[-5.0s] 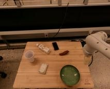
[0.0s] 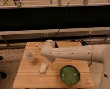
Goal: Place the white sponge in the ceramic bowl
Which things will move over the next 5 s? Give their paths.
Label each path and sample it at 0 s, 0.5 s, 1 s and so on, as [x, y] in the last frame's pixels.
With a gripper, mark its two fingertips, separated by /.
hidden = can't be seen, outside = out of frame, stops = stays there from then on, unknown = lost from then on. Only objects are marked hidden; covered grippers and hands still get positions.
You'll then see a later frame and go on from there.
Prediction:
robot's right gripper: [55, 68]/[48, 58] [52, 69]/[43, 60] [49, 69]/[40, 62] [49, 70]/[38, 65] [48, 72]/[38, 66] [49, 73]/[38, 68] [49, 72]/[41, 68] [48, 70]/[46, 68] [48, 70]/[44, 68] [51, 71]/[41, 67] [49, 71]/[42, 68]

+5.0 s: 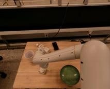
white sponge: [43, 69] [44, 69] [45, 69] [46, 70] [47, 70] [48, 70] [49, 71] [51, 71] [52, 71] [53, 72] [54, 72]
robot's right gripper: [49, 71]/[42, 68] [50, 71]/[40, 68] [50, 69]/[43, 67] [50, 70]/[39, 67] [48, 70]/[40, 68] [45, 69]/[44, 68] [46, 67]/[45, 67] [49, 70]/[41, 68] [51, 70]/[40, 68] [49, 70]/[42, 69] [51, 70]/[42, 68]

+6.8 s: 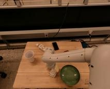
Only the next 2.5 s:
white sponge: [54, 72] [53, 72] [52, 72] [50, 71] [54, 68] [60, 68]
robot's right gripper: [57, 72]/[47, 68] [58, 73]/[50, 69] [54, 72]/[52, 71] [50, 70]/[49, 70] [55, 67]/[54, 67] [61, 67]/[59, 65]

